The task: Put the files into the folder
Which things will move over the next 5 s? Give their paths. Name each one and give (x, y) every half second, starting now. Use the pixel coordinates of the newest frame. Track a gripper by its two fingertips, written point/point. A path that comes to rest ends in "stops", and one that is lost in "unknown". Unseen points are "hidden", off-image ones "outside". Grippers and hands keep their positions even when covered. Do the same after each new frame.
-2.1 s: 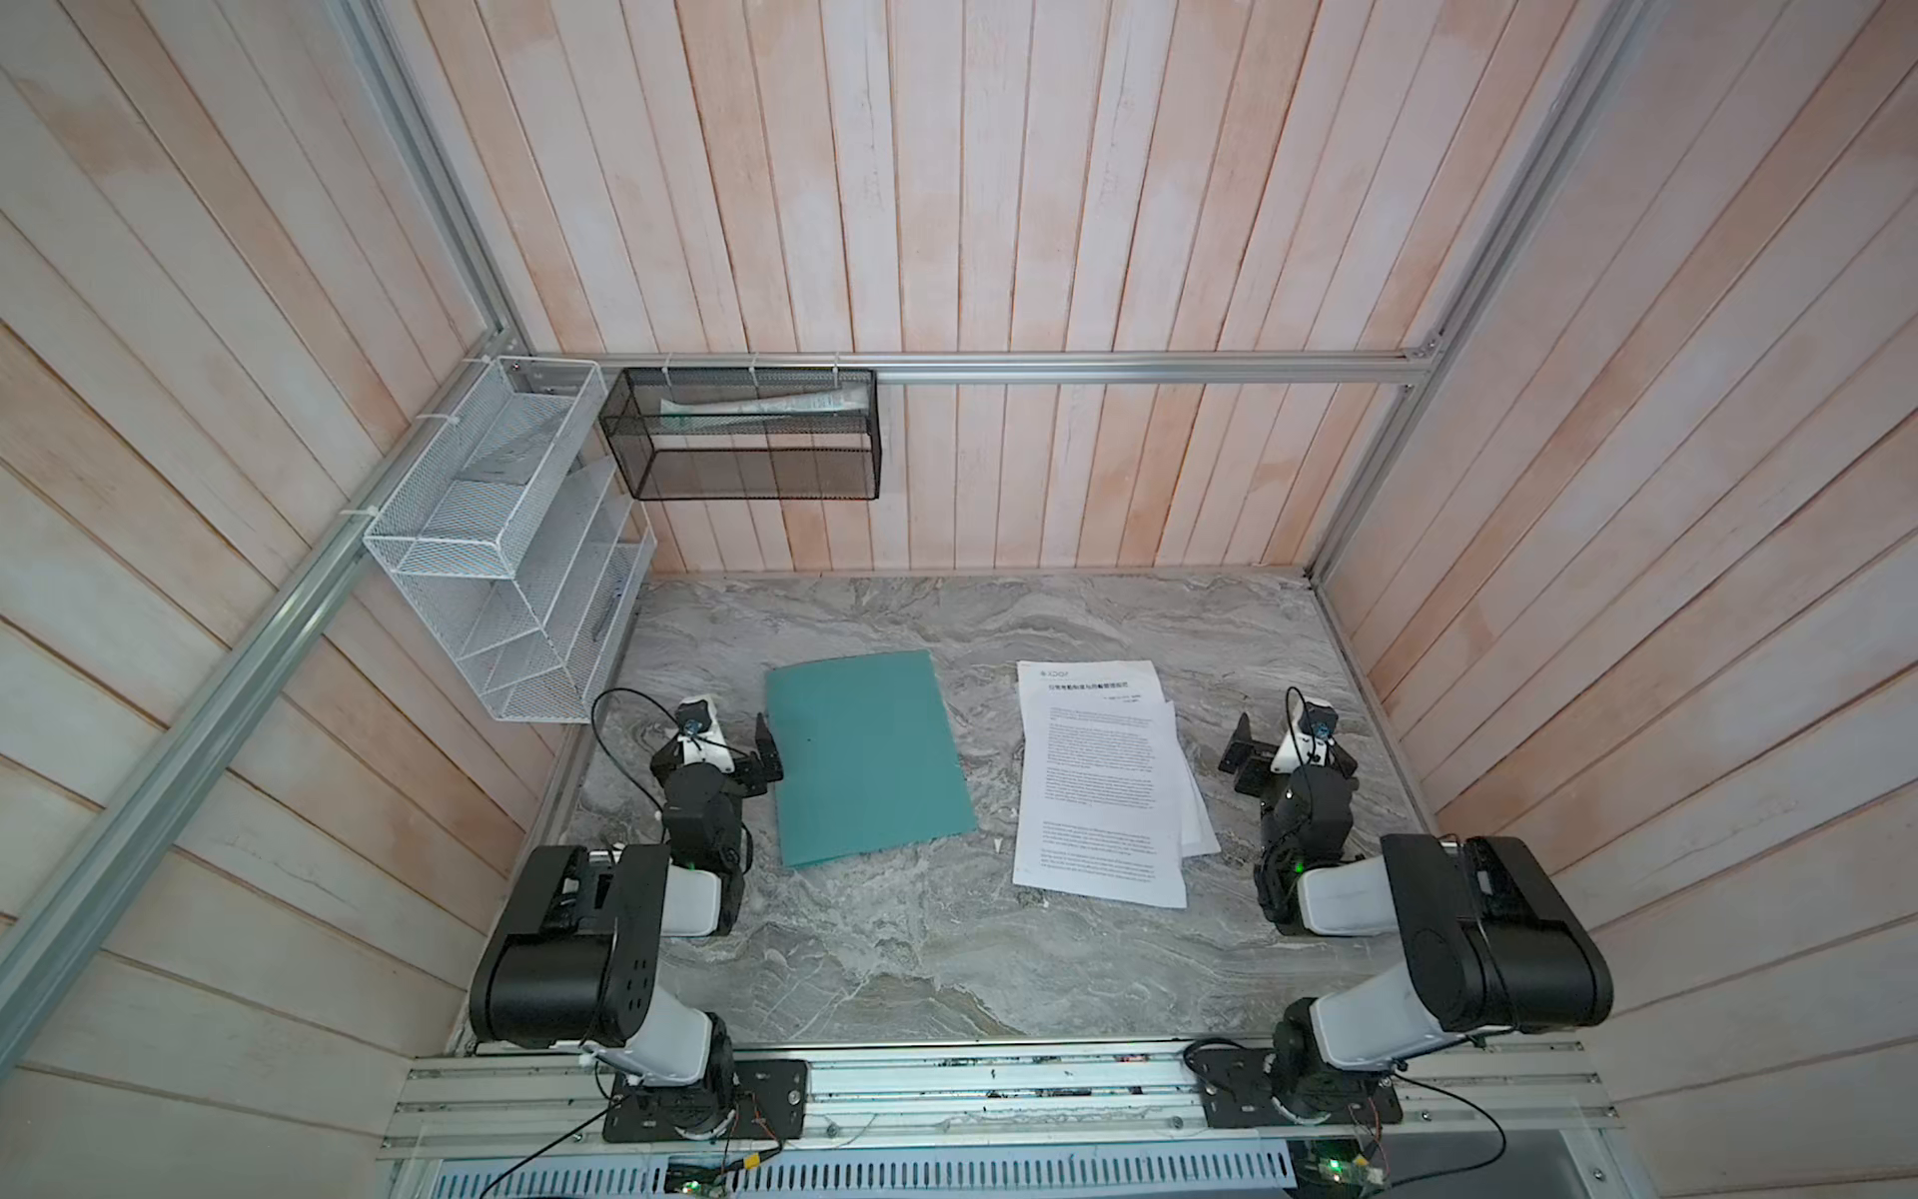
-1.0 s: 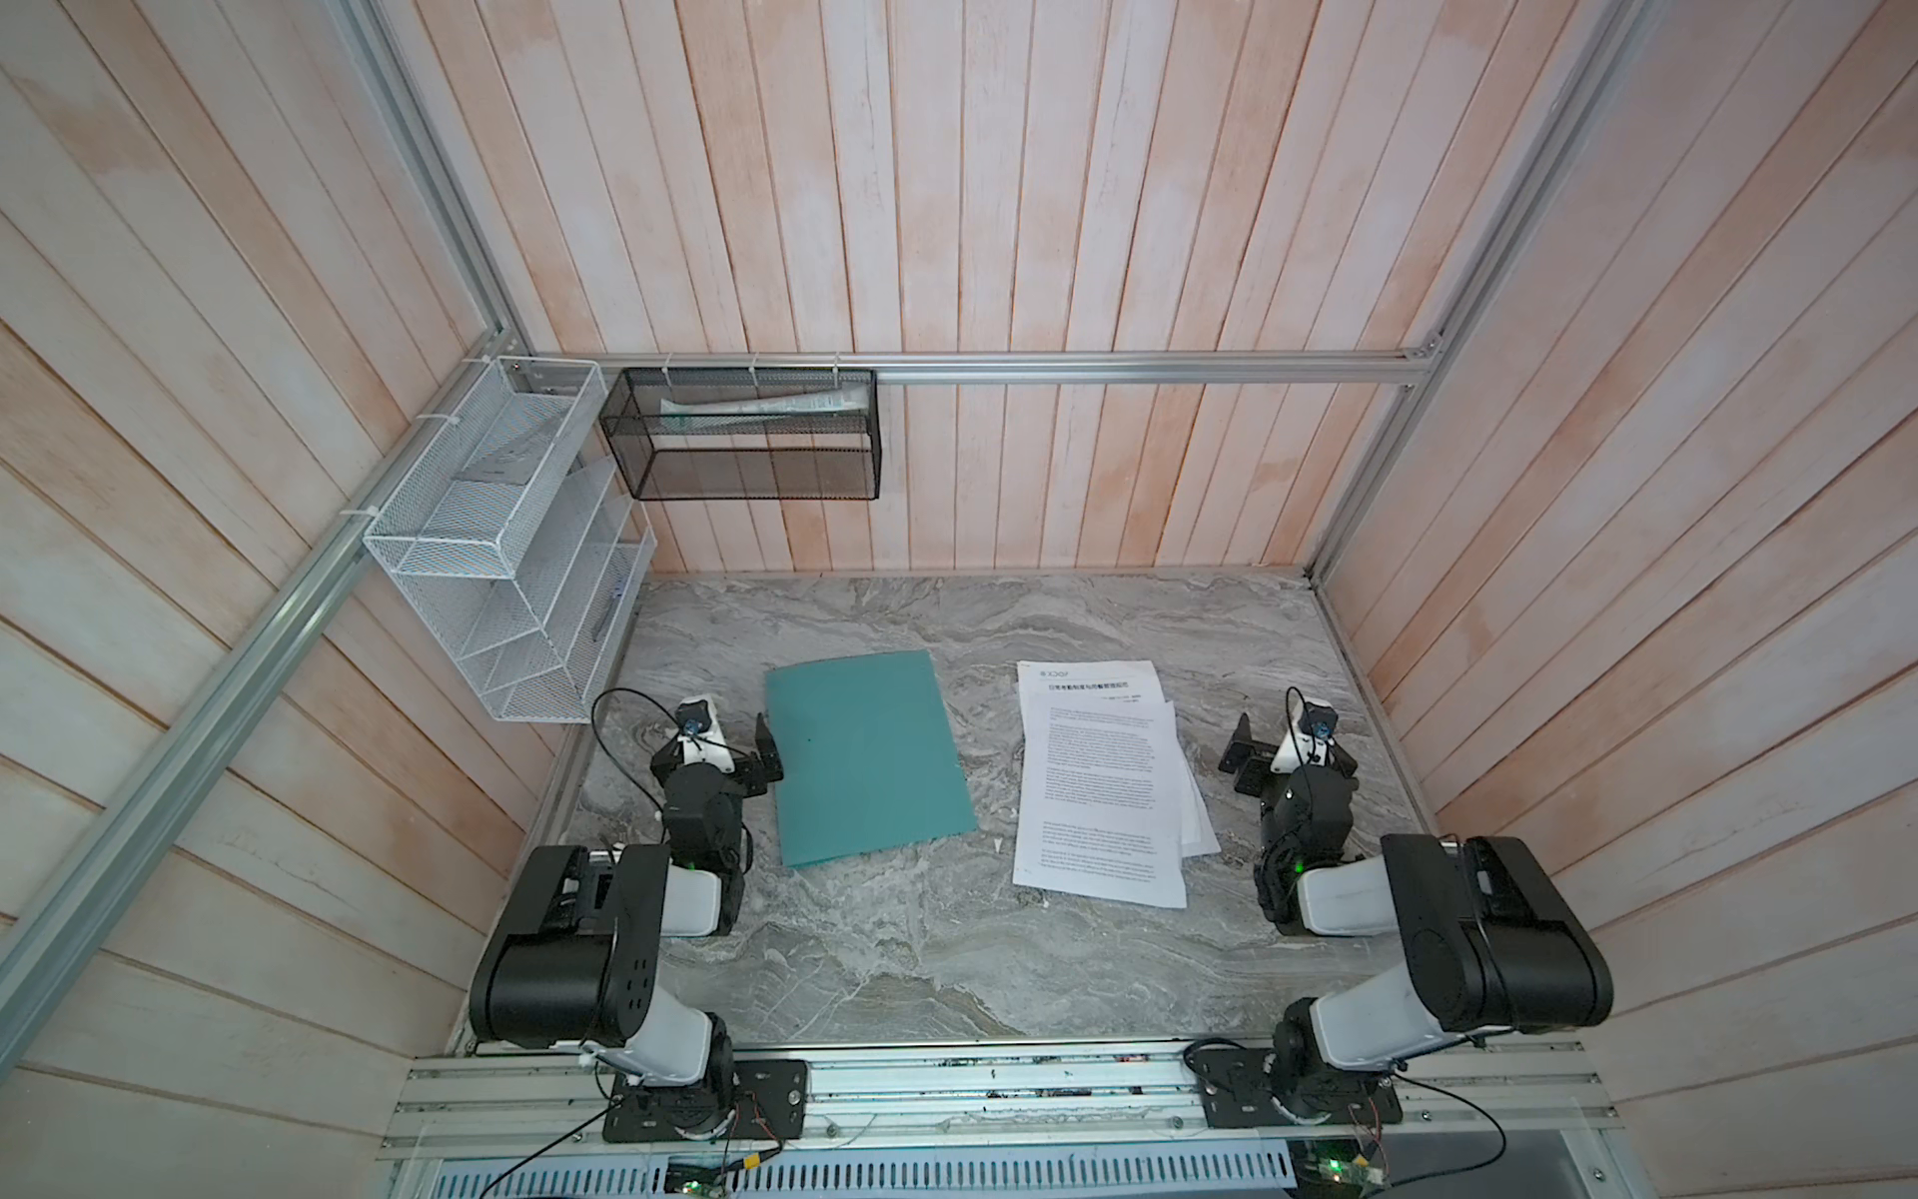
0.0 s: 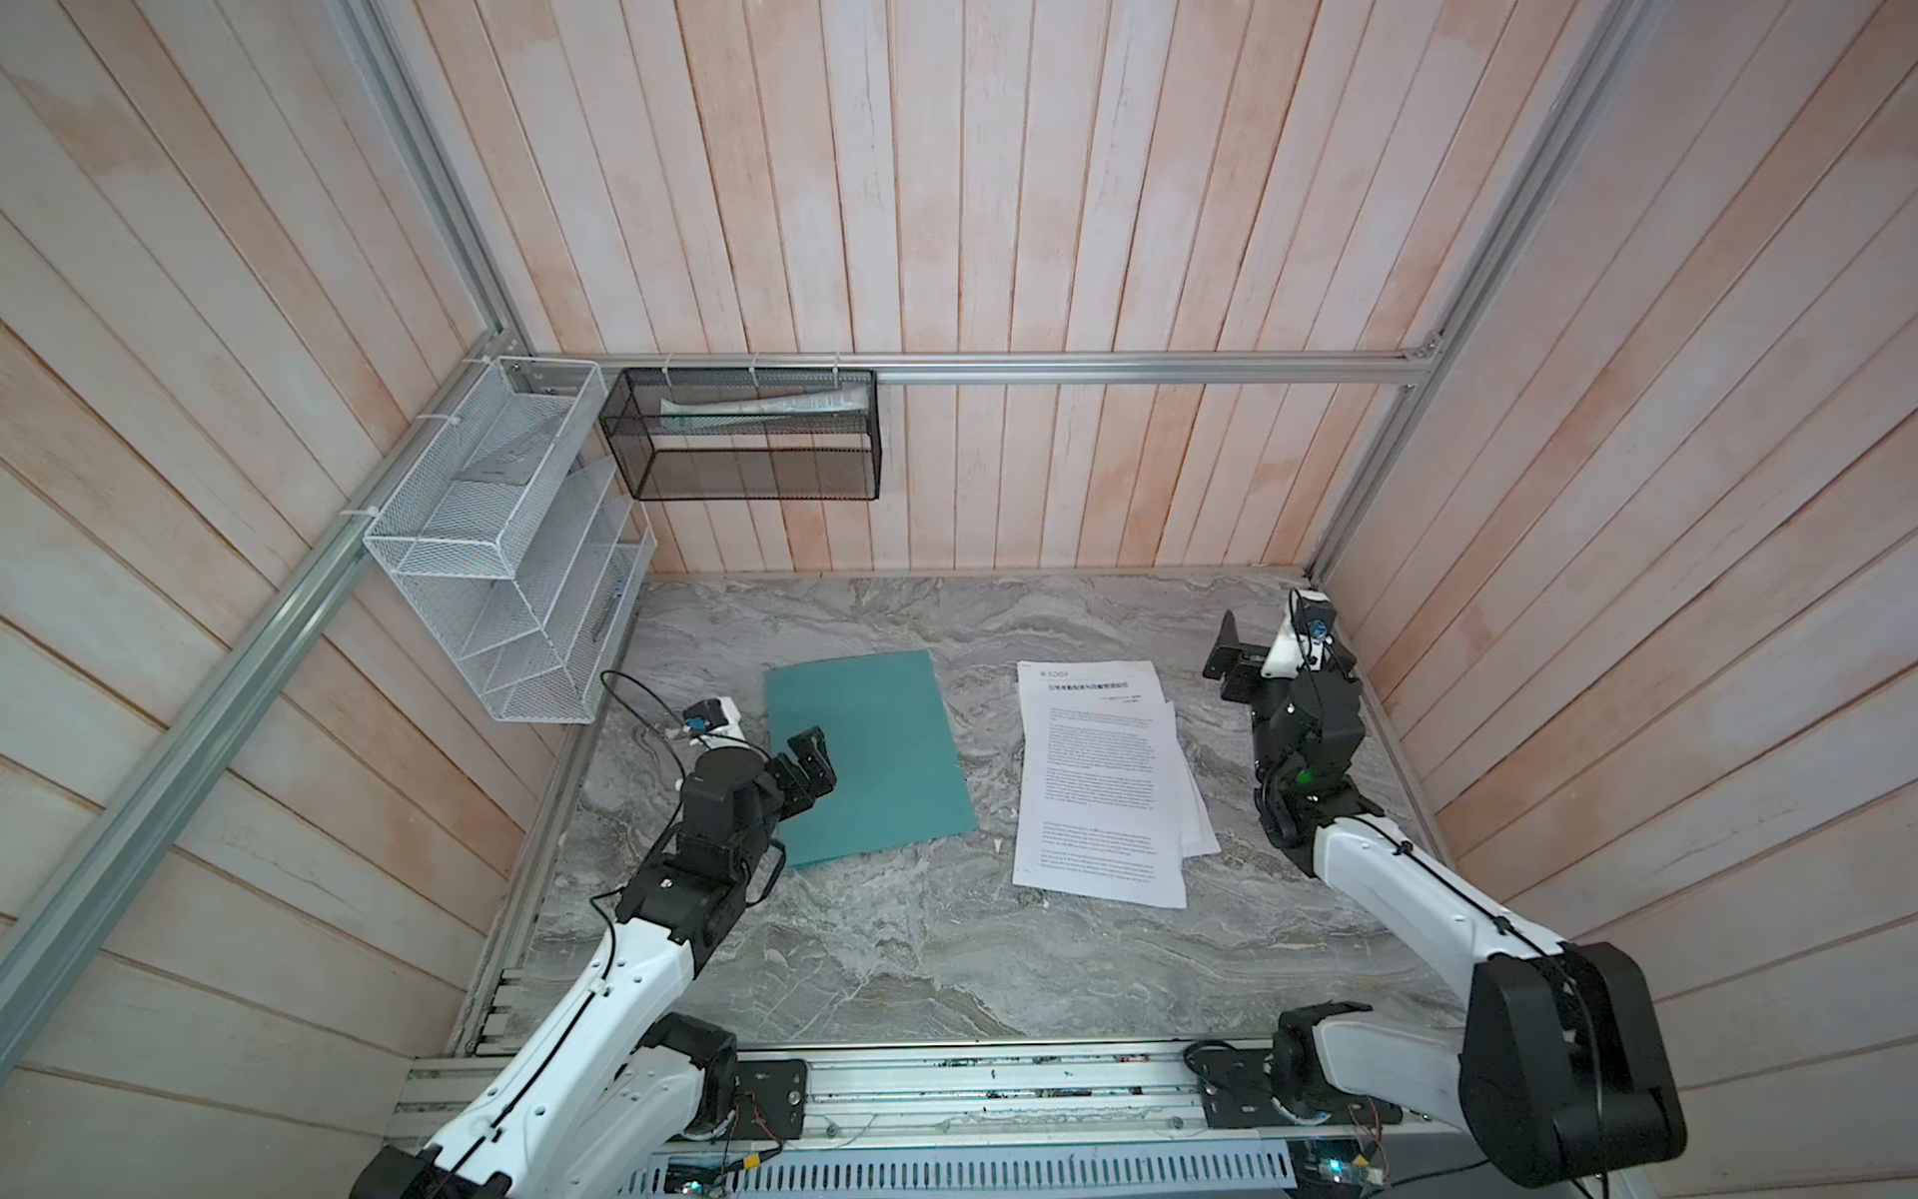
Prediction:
teal folder: (866, 755) (866, 755) (866, 755) (866, 755) (866, 755) (867, 753) (868, 748) (871, 740) (877, 726) stops
robot's left gripper: (754, 761)/(819, 731) (801, 826)/(845, 786) (811, 868)/(843, 824) (811, 879)/(837, 835) (812, 870)/(834, 829) (803, 861)/(822, 821) (801, 851)/(818, 814) (813, 837)/(829, 802) (826, 819)/(833, 798) (827, 788)/(827, 788) (822, 774)/(822, 774)
robot's right gripper: (1230, 617)/(1312, 628) (1051, 692)/(1092, 691) (1007, 719)/(1038, 720) (979, 699)/(1005, 701) (938, 661)/(963, 659) (913, 646)/(940, 635) (900, 650)/(930, 630) (922, 641)/(947, 629) (916, 659)/(937, 650) (924, 668)/(941, 662) (963, 696)/(982, 702)

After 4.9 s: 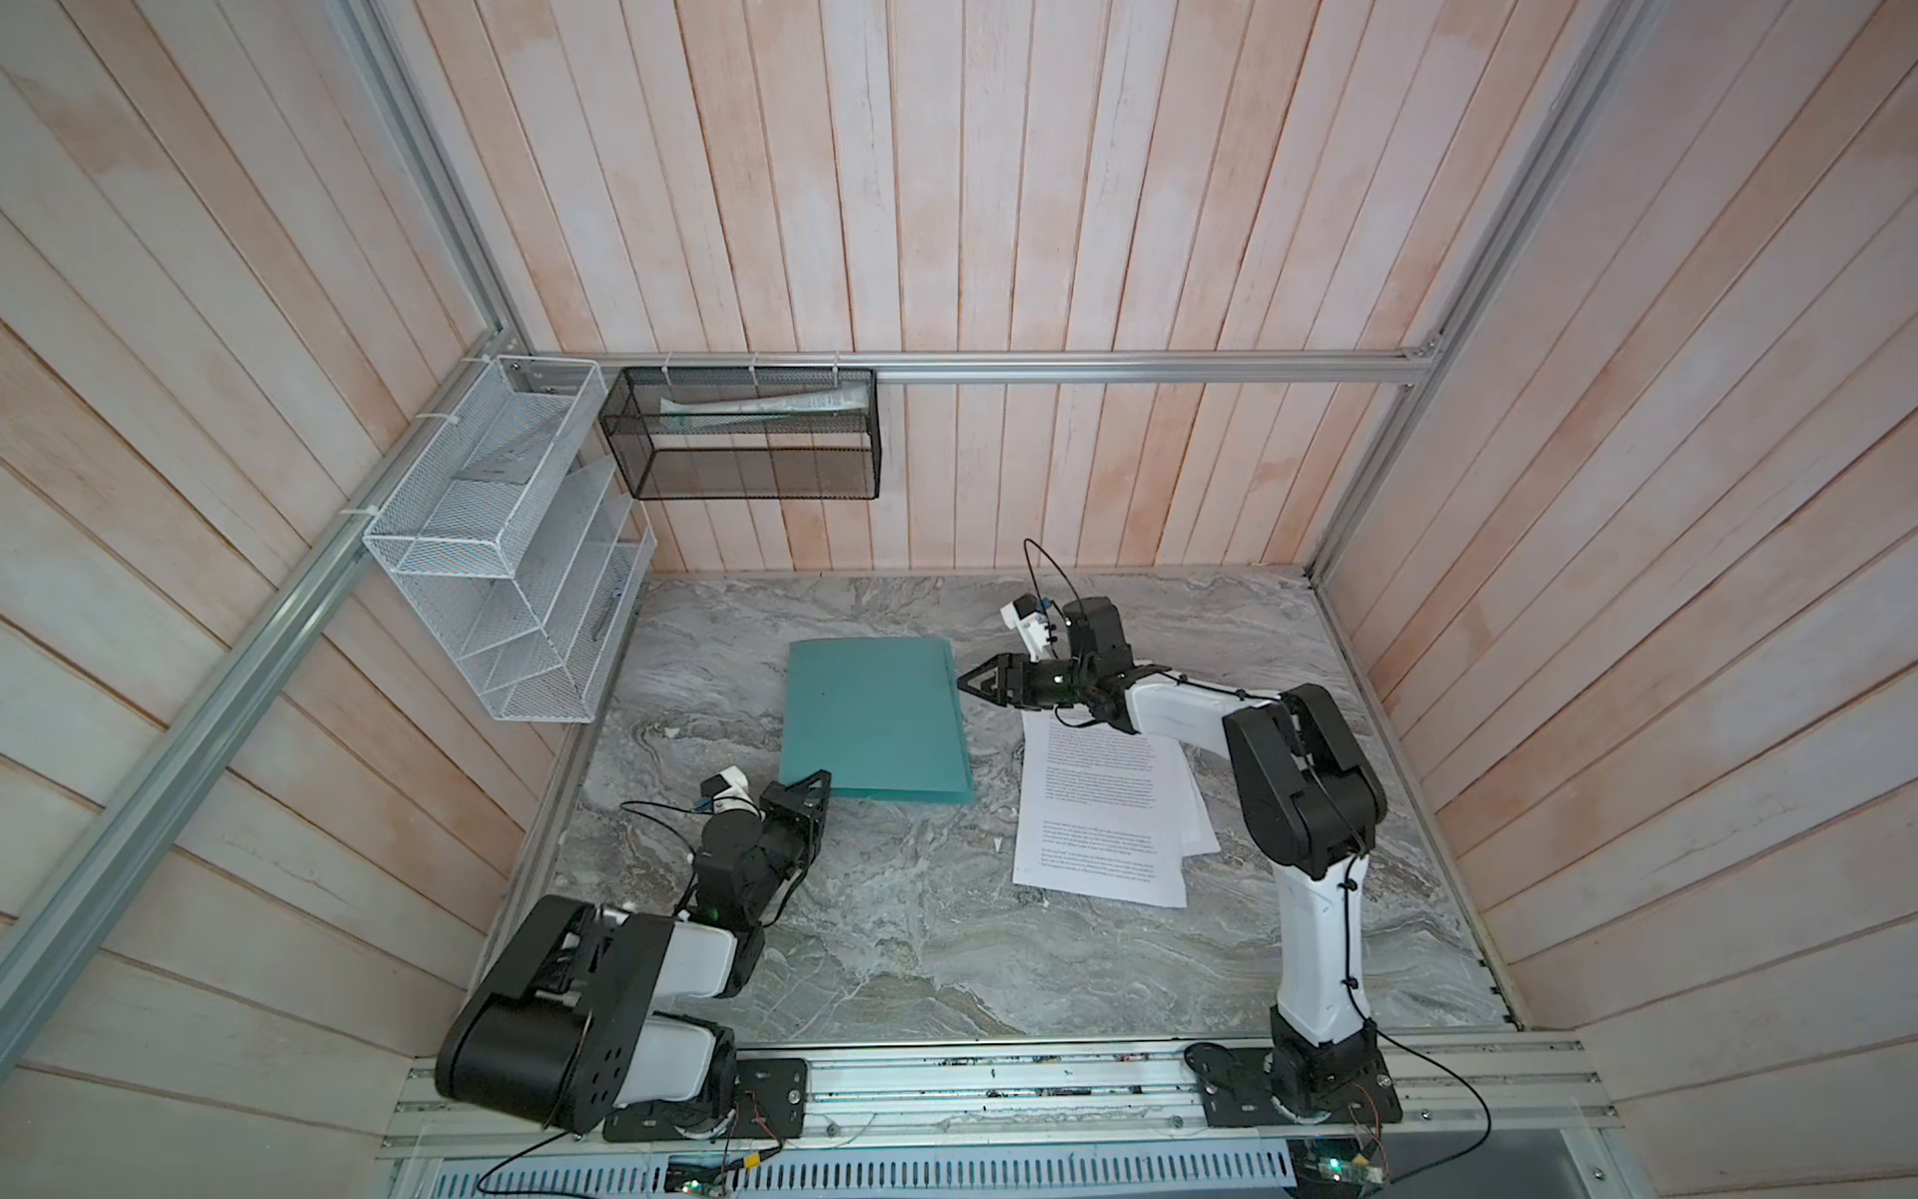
teal folder: (875, 719) (866, 737) (874, 733) (895, 728) (904, 729) (911, 745) (909, 760) (904, 774) (877, 781) stops
robot's left gripper: (827, 776)/(827, 776) (818, 785)/(818, 785) (819, 809)/(823, 798) (818, 811)/(879, 785) (813, 836)/(893, 834) (856, 804)/(862, 805) (861, 807)/(861, 807) (836, 847)/(846, 843) (769, 861)/(809, 824) (808, 793)/(859, 767) (964, 742)/(1016, 737)
robot's right gripper: (957, 684)/(977, 688) (940, 737)/(954, 746) (927, 744)/(927, 744) (930, 728)/(931, 728) (918, 721)/(918, 721) (921, 724)/(921, 725) (929, 681)/(937, 696) (948, 679)/(956, 693) (920, 712)/(937, 720) (922, 715)/(944, 718) (1150, 701)/(1177, 714)

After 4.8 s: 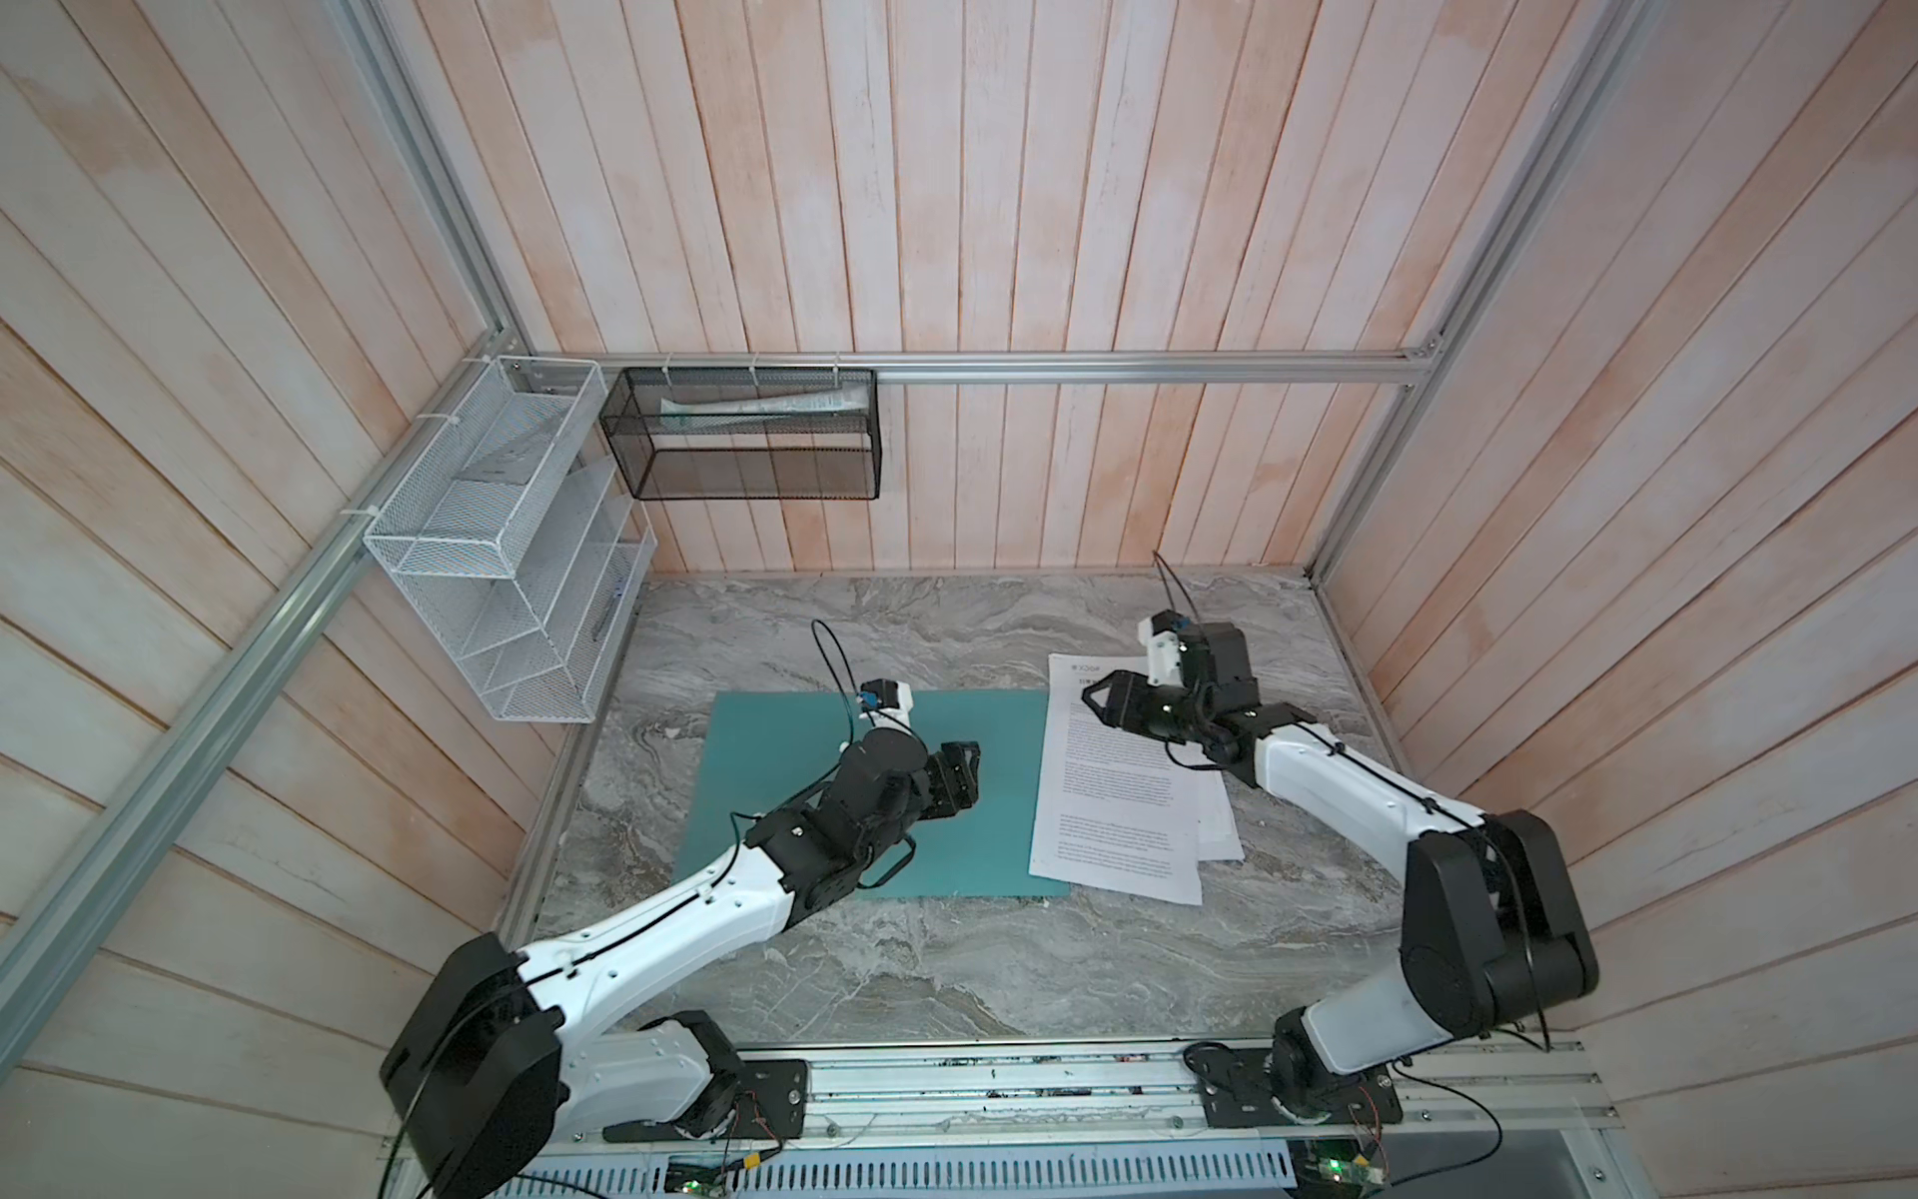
white sheet with dense text: (1115, 791) (1115, 791) (1115, 791) (1113, 789) (1108, 788) (1106, 788) (1097, 782) (1094, 731) (956, 659) (890, 719) (897, 717)
robot's left gripper: (918, 759)/(973, 750) (1019, 759)/(1066, 756) (1035, 770)/(1078, 767) (1044, 781)/(1084, 778) (1051, 782)/(1089, 778) (1051, 781)/(1088, 776) (1042, 778)/(1079, 772) (984, 693)/(1027, 682) (785, 767)/(832, 738) (722, 825)/(766, 776) (668, 826)/(709, 769)
robot's right gripper: (1077, 695)/(1105, 703) (1186, 743)/(1209, 761) (1176, 763)/(1198, 781) (1175, 760)/(1194, 778) (1160, 765)/(1173, 782) (1155, 773)/(1160, 780) (1145, 771)/(1145, 771) (1111, 702)/(1111, 702) (975, 635)/(975, 635) (918, 664)/(918, 664) (920, 662)/(920, 662)

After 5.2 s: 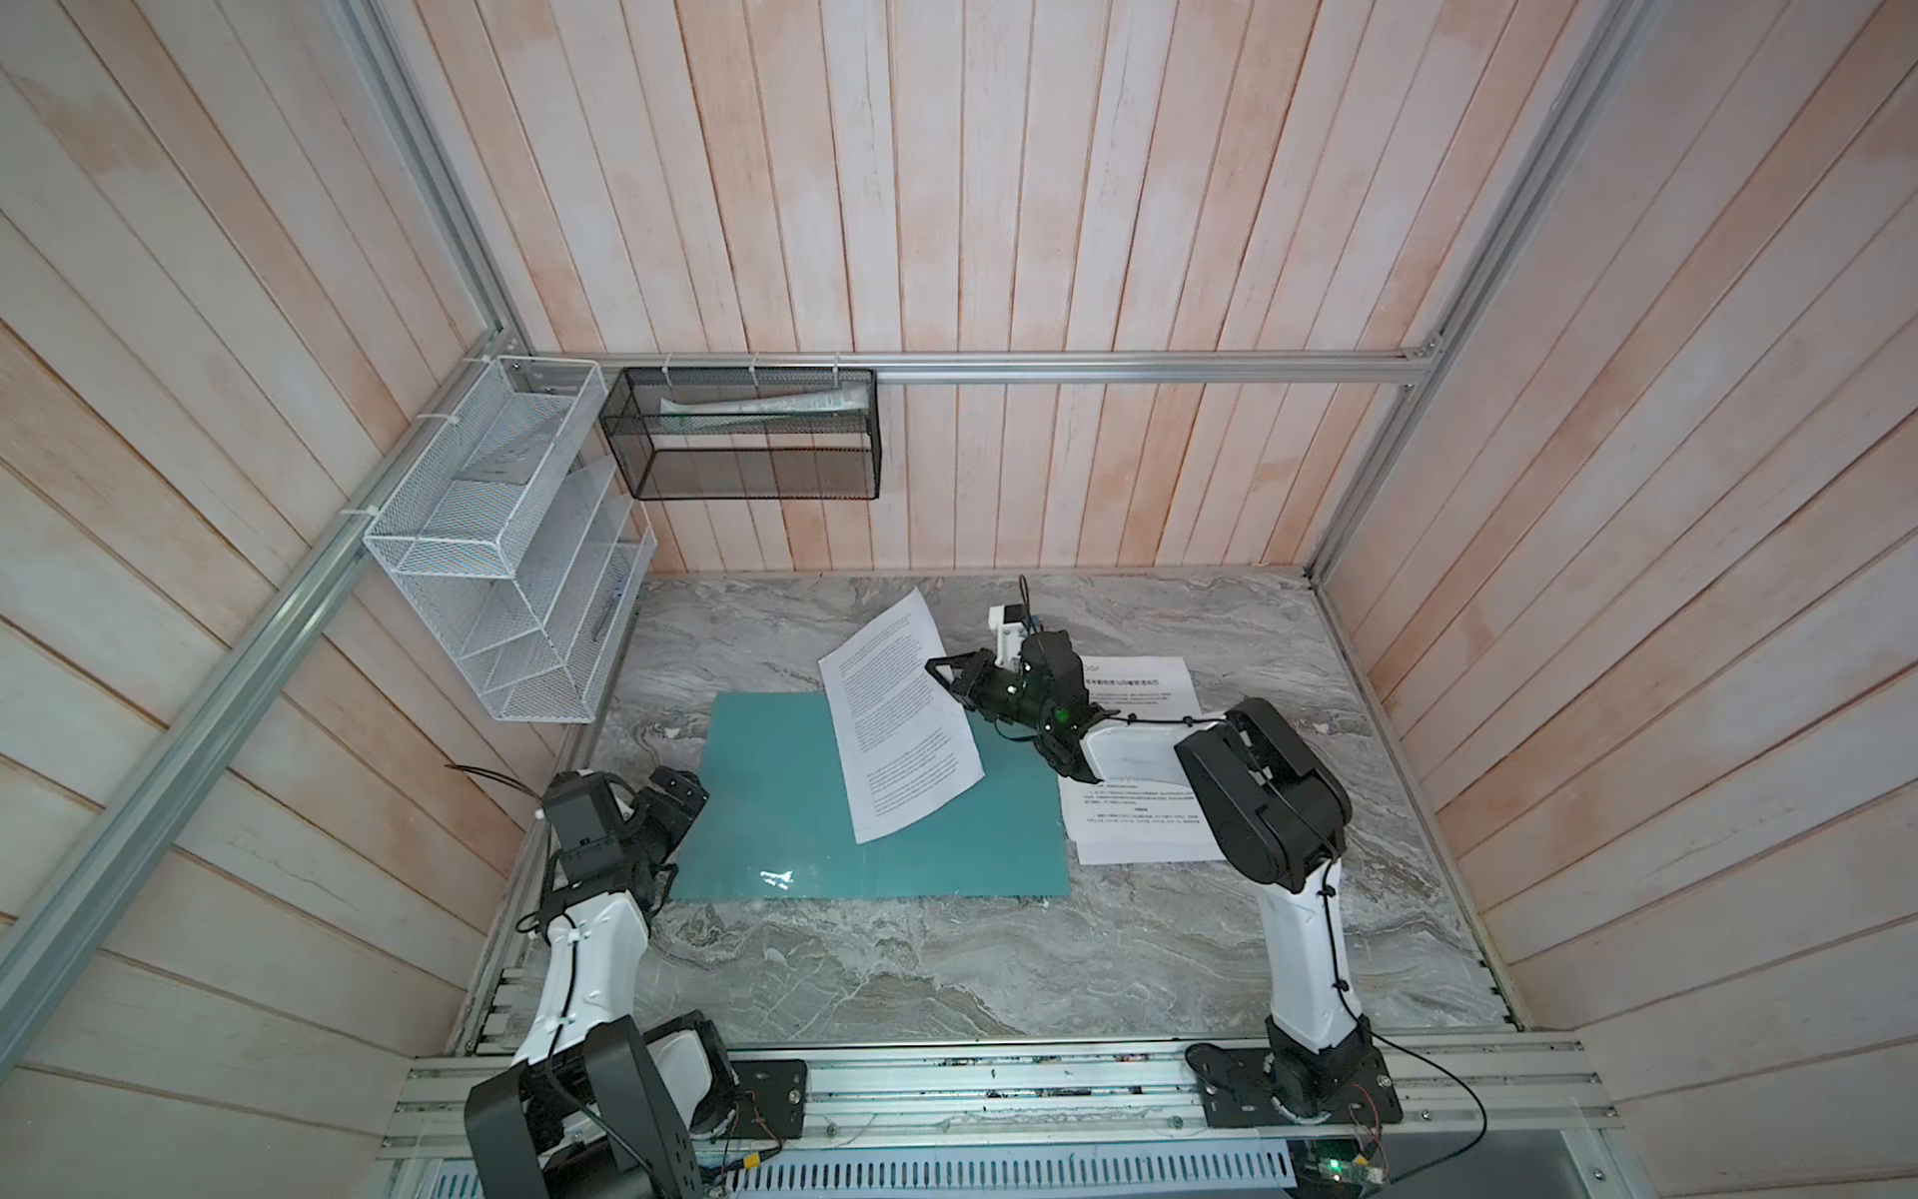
white sheet with dense text: (899, 716) (884, 743) (866, 734) (840, 748) (826, 752) (810, 764) (799, 772) (795, 776) stops
robot's left gripper: (654, 837)/(693, 777) (672, 861)/(706, 799) (684, 856)/(717, 797) stops
robot's right gripper: (925, 664)/(925, 664) (927, 695)/(927, 696) (907, 685)/(907, 685) (882, 704)/(882, 704) (877, 714)/(877, 714) (859, 721)/(859, 721) (851, 735)/(851, 736) (848, 741)/(848, 741) (842, 746)/(843, 746) (835, 756)/(835, 756) (835, 760)/(835, 760)

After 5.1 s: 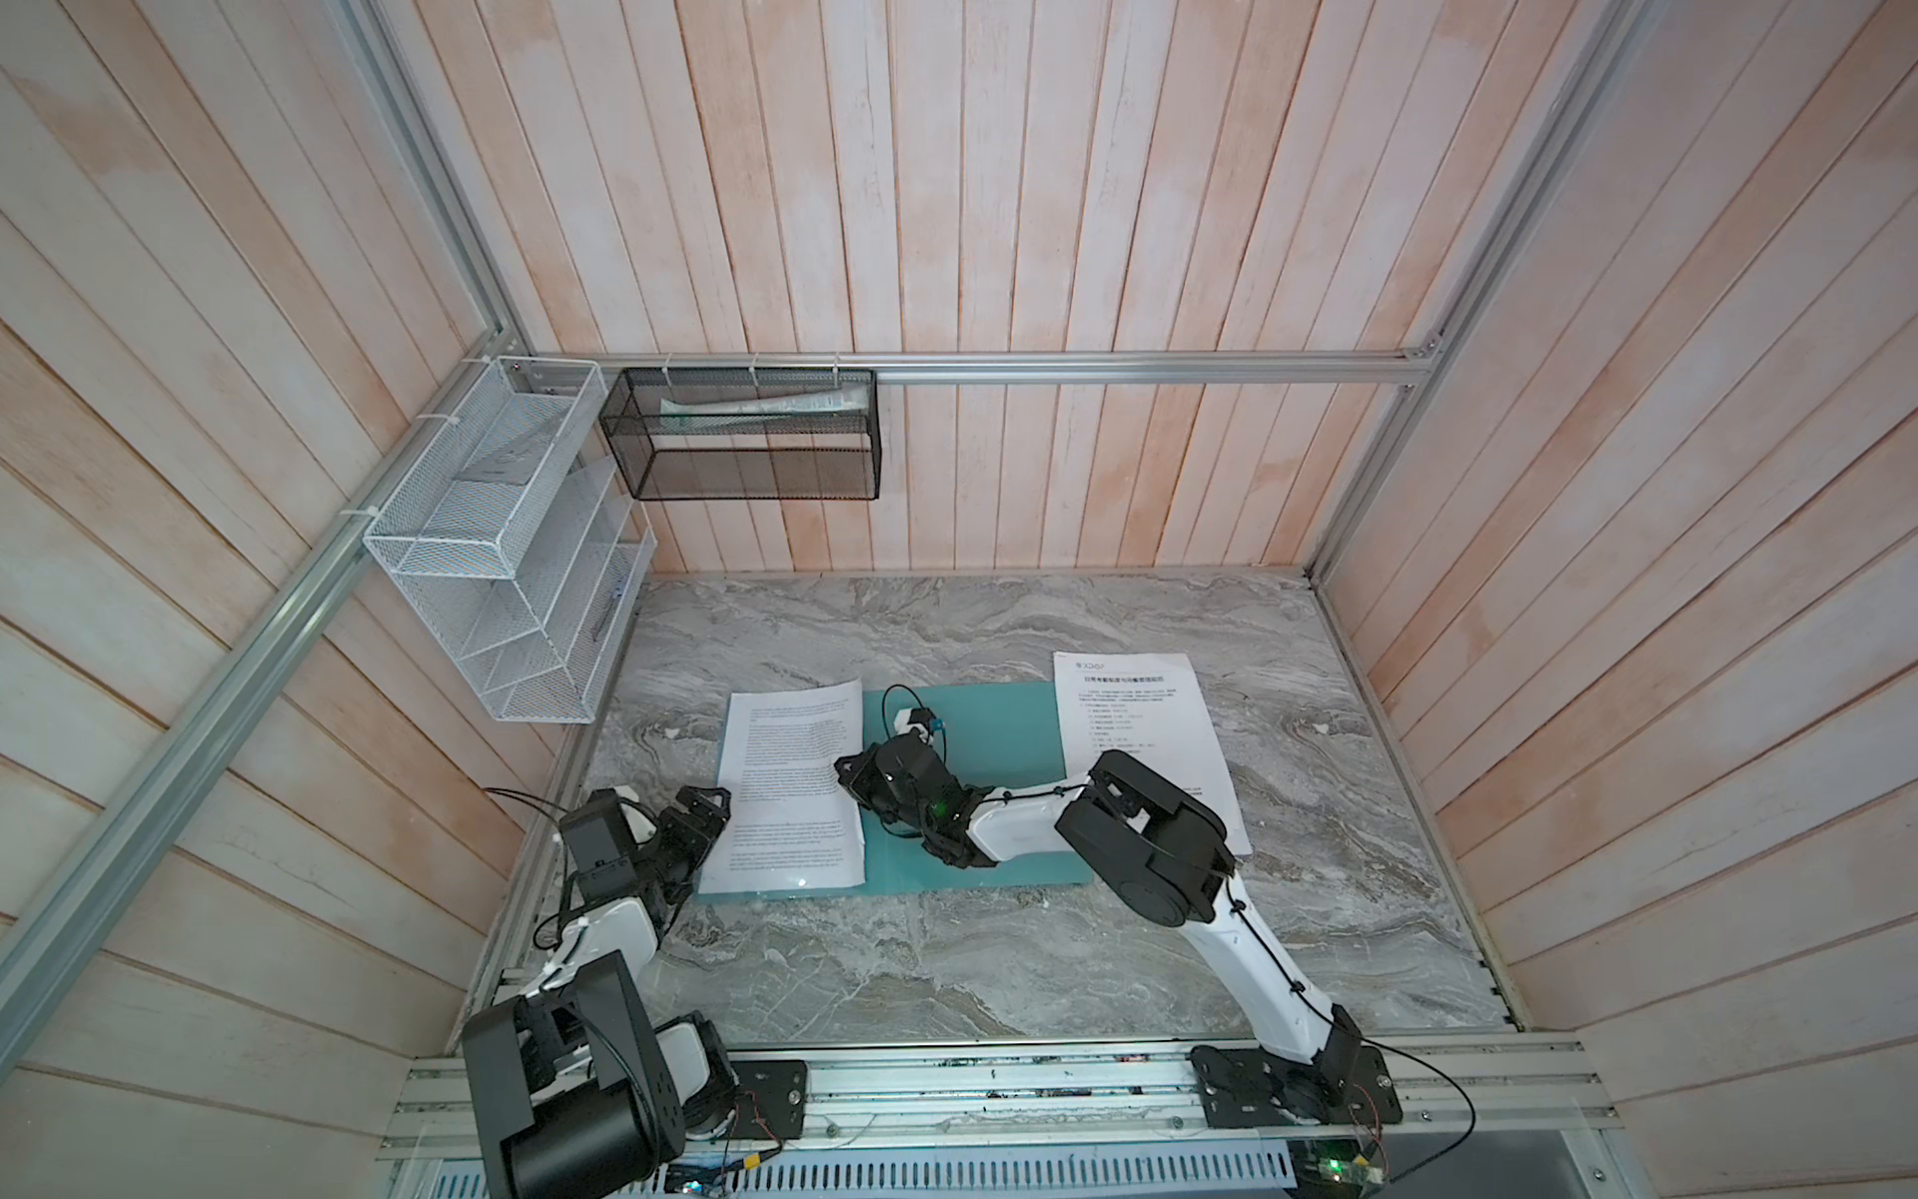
robot's left gripper: (697, 848)/(727, 794) (698, 850)/(728, 796) (695, 846)/(727, 791) (740, 810)/(788, 770) (804, 798)/(860, 772) (861, 791)/(902, 776) (852, 810)/(880, 800) (833, 876)/(859, 862) stops
robot's right gripper: (836, 762)/(836, 762) (827, 745)/(859, 763) (887, 741)/(923, 755) (991, 712)/(1022, 718) (1103, 710)/(1126, 716) (1137, 730)/(1149, 735) (1033, 746)/(1040, 747) (927, 774)/(933, 774) (910, 793)/(916, 792) stops

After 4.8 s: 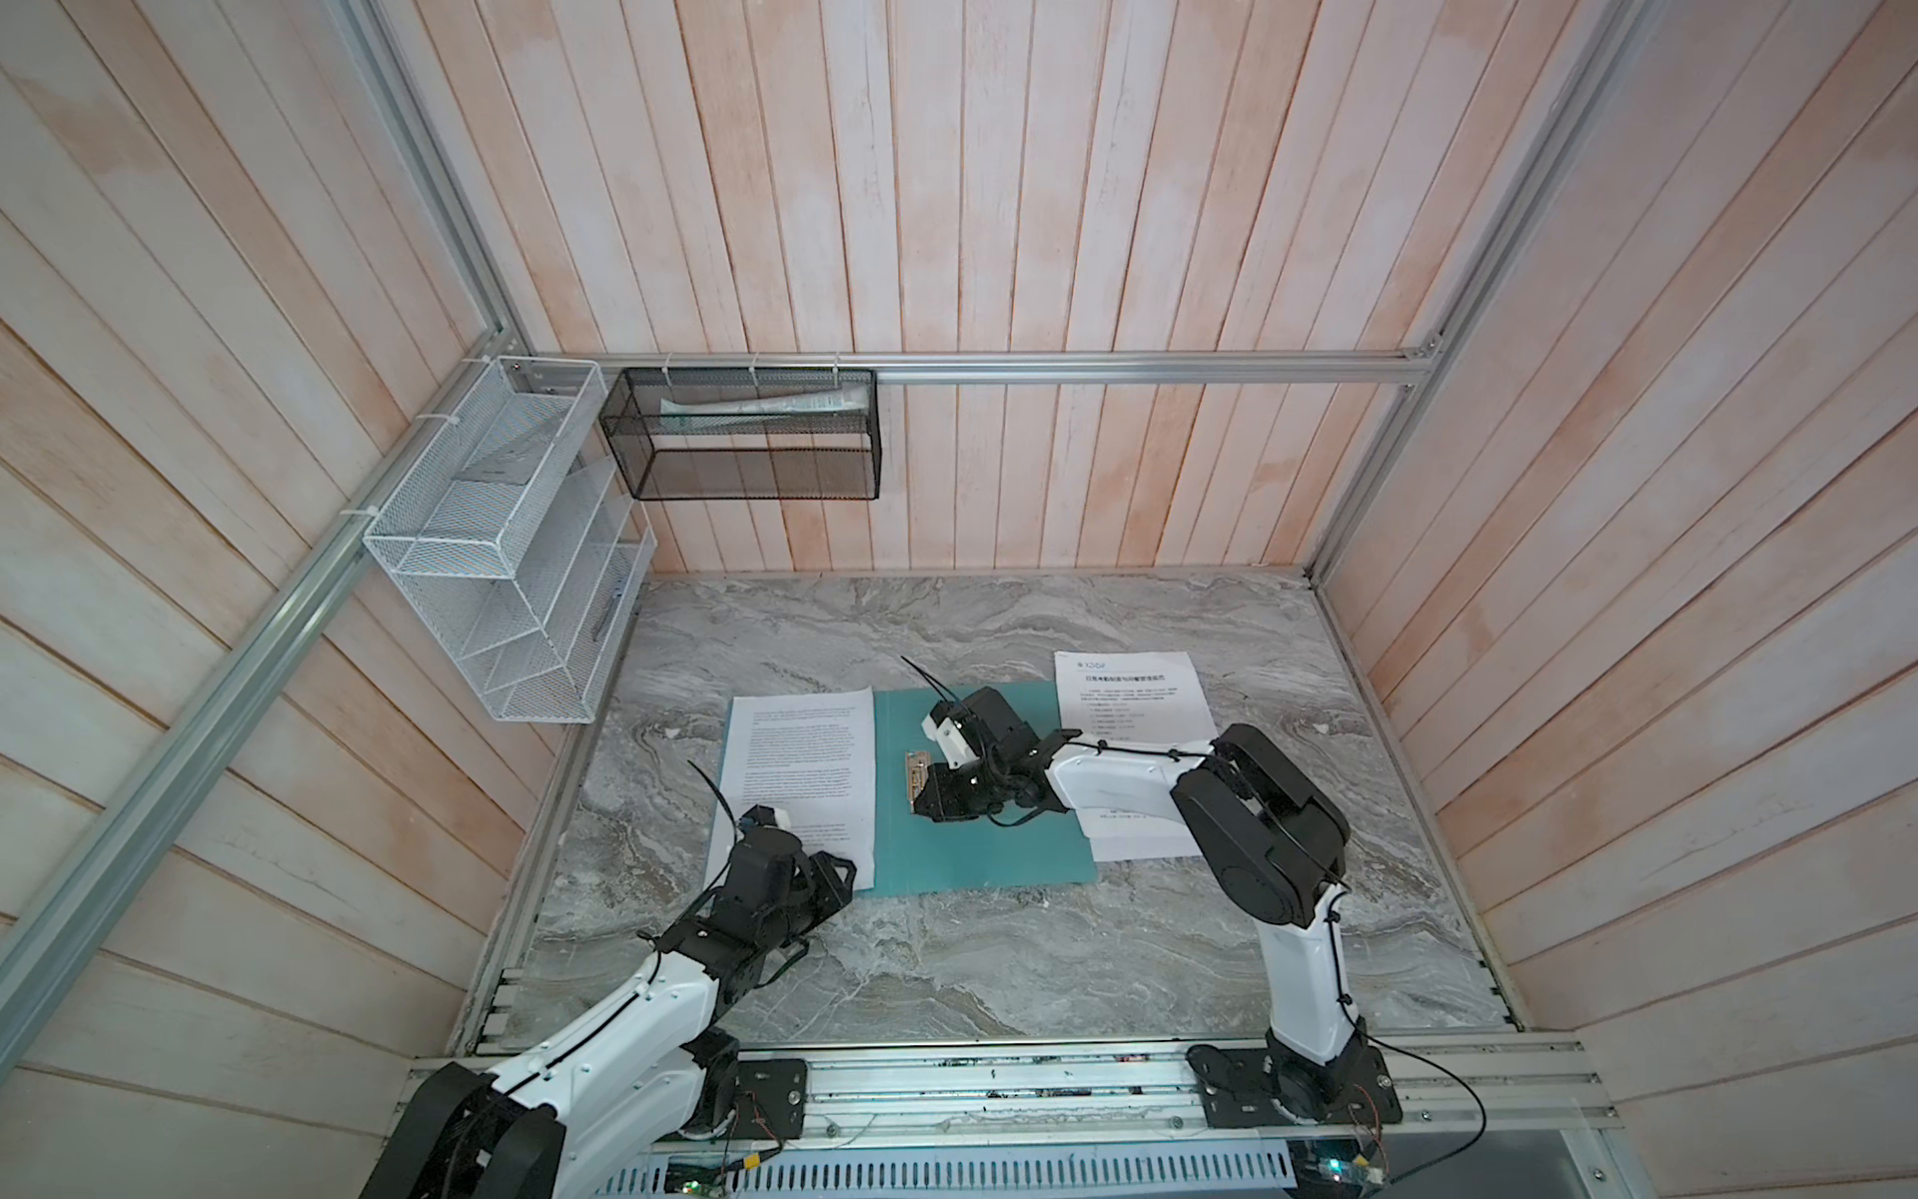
robot's left gripper: (831, 883)/(853, 868) (831, 883)/(853, 868) (832, 882)/(854, 866) (832, 878)/(854, 861) (833, 873)/(854, 856) (836, 869)/(856, 852) (824, 884)/(844, 866) (823, 886)/(843, 867) (824, 885)/(844, 866) (822, 842)/(852, 820) (833, 857)/(857, 841)

